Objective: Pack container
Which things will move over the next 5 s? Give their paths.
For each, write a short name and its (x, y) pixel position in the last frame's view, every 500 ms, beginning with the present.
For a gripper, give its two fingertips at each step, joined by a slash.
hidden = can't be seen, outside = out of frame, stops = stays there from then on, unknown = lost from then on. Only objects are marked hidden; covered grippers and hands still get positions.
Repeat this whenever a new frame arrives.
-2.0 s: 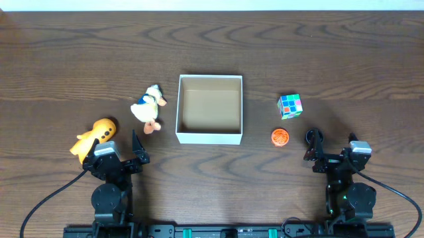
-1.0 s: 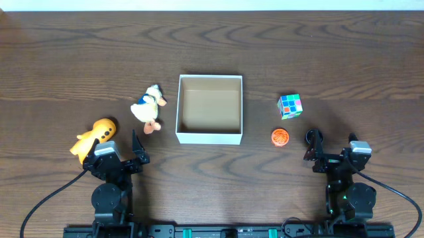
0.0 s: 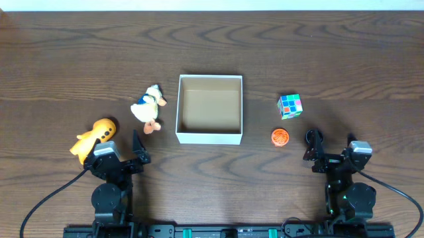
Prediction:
multicoloured puzzle cube: (290, 106) (290, 106) (290, 106) (290, 106) (290, 106) (290, 106) (290, 106) (290, 106) (290, 106) (289, 102) (260, 80)
robot's left gripper: (100, 140)/(134, 132) (101, 129)/(137, 121) (97, 119)/(134, 111) stops
robot's right gripper: (314, 130)/(348, 134) (311, 117)/(344, 121) (311, 89)/(349, 91) (291, 90)/(324, 88) (277, 102)/(307, 99) (274, 106)/(302, 103) (274, 104)/(300, 102) (274, 107)/(300, 104) (280, 109)/(296, 107) (281, 112)/(297, 110) (239, 62)/(259, 59)

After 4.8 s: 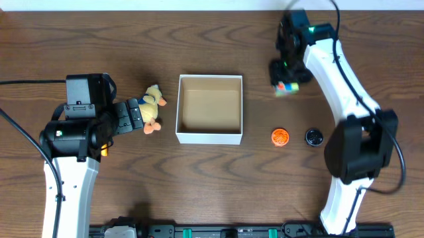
white cardboard box: (209, 109) (209, 109) (209, 109) (210, 109) (210, 109) (212, 109) (216, 109) (218, 109) (220, 109) stops
multicoloured puzzle cube: (286, 83) (223, 75) (223, 90) (224, 93) (225, 93) (227, 95) (230, 103) stops
robot's right gripper: (271, 80)/(289, 79) (209, 74)/(229, 71) (214, 91)/(231, 91) (218, 93)/(234, 93) (218, 93)/(235, 93) (219, 96)/(236, 97) (218, 99)/(240, 100) (216, 97)/(245, 97) (226, 87)/(226, 87) (224, 109)/(224, 109) (222, 105)/(222, 105)

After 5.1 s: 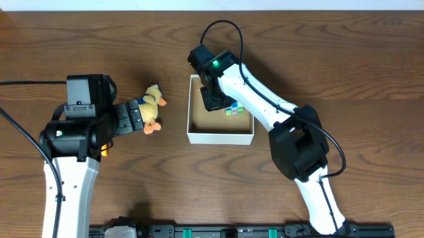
white cardboard box: (221, 109) (224, 109) (228, 109) (230, 110) (229, 110) (227, 109) stops
multicoloured puzzle cube: (233, 103) (242, 99) stops
orange round disc: hidden hidden hidden (280, 137) (280, 137) (280, 137) (279, 137) (278, 137) (277, 137) (281, 117) hidden
robot's right gripper: (222, 104)/(222, 104) (231, 99)/(231, 99) (235, 98)/(236, 98) (250, 70)/(267, 69) (277, 101)/(303, 108) (266, 131)/(290, 136) (265, 134)/(289, 139) (267, 137)/(287, 142) (269, 137)/(285, 141) (274, 110)/(290, 113) (241, 85)/(258, 84)

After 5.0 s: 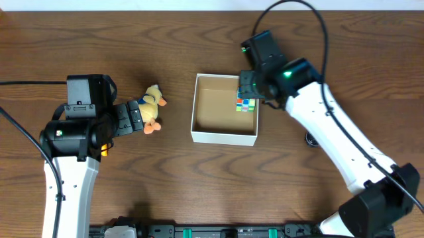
white cardboard box: (225, 109) (225, 109) (225, 109) (225, 109) (227, 109) (231, 110) (234, 110) stops
multicoloured puzzle cube: (246, 99) (246, 99) (246, 99) hidden (249, 100) (251, 100) (254, 100) (255, 100) hidden (255, 100) hidden
robot's right gripper: (241, 85)/(258, 84) (223, 90)/(239, 87) (217, 98)/(232, 95) (217, 101)/(231, 97) (218, 102)/(232, 98) (226, 100)/(241, 97) (224, 100)/(243, 97) (221, 94)/(227, 93) (221, 108)/(226, 107) (221, 112)/(225, 111) (224, 109)/(229, 108)

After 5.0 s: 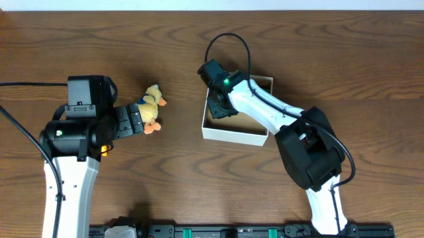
white cardboard box: (237, 108) (245, 104) (246, 103) (246, 103) (246, 103) (245, 103) (237, 102) (231, 103) stops
multicoloured puzzle cube: hidden hidden hidden hidden (268, 97) (267, 97) (259, 95) (250, 93) stops
orange round disc: hidden hidden hidden hidden (248, 93) (248, 93) (241, 91) (232, 91) (229, 92) stops
robot's right gripper: (224, 109)/(229, 108) (232, 104)/(238, 103) (234, 103)/(241, 101) (232, 105)/(242, 102) (261, 78)/(267, 79) (294, 88)/(298, 89) (273, 83)/(278, 84) (263, 82)/(268, 82) (263, 85)/(268, 86) (326, 80)/(362, 95) (311, 116)/(342, 131)

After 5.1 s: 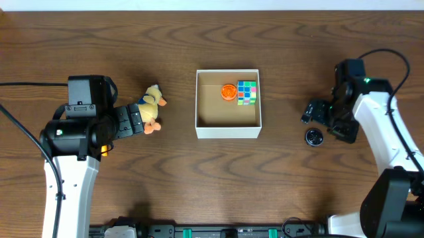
black round disc: (314, 137) (314, 137) (314, 137) (314, 137) (314, 137) (313, 137) (312, 137) (313, 130) (315, 121) hidden (246, 112)
robot's right gripper: (306, 121)/(336, 136) (300, 133)/(329, 148) (298, 136)/(326, 150) (301, 138)/(321, 149) (304, 140)/(318, 147) (301, 138)/(321, 148) (303, 134)/(318, 142) (304, 136)/(318, 144) (287, 87)/(304, 91) (249, 99)/(266, 98) (238, 110)/(254, 108)

